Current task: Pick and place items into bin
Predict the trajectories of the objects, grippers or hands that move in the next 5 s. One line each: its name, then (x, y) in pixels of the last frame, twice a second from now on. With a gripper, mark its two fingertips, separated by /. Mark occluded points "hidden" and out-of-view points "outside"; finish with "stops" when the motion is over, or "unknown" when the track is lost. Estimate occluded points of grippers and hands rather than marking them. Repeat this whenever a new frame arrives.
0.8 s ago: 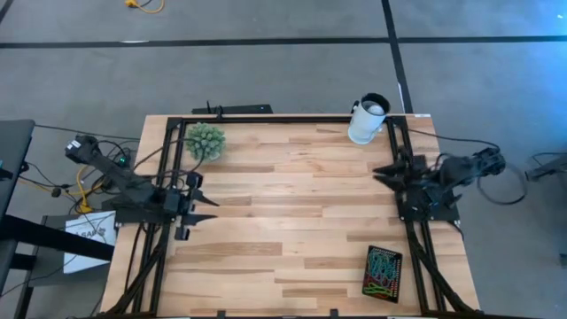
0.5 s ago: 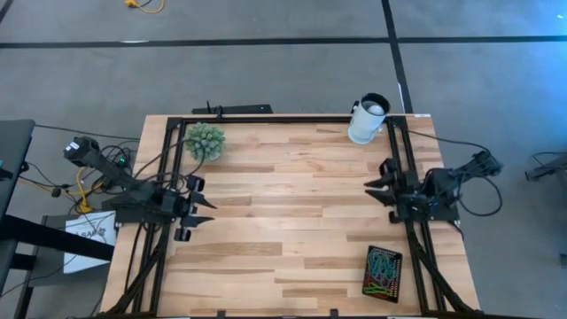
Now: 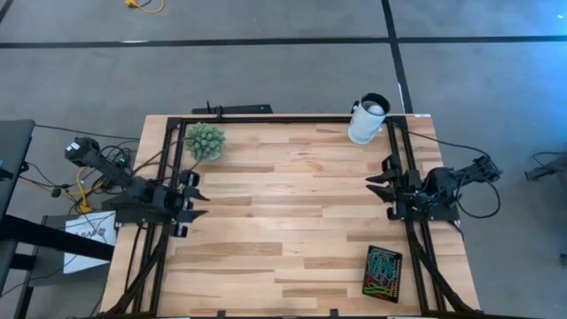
robot's left gripper: (210, 201)/(208, 210) (203, 194)/(202, 203) (211, 207)/(209, 215) (215, 195)/(216, 204) (216, 191)/(217, 199) stops
robot's right gripper: (366, 186)/(365, 180) (364, 192)/(364, 187) (359, 198)/(359, 193) stops

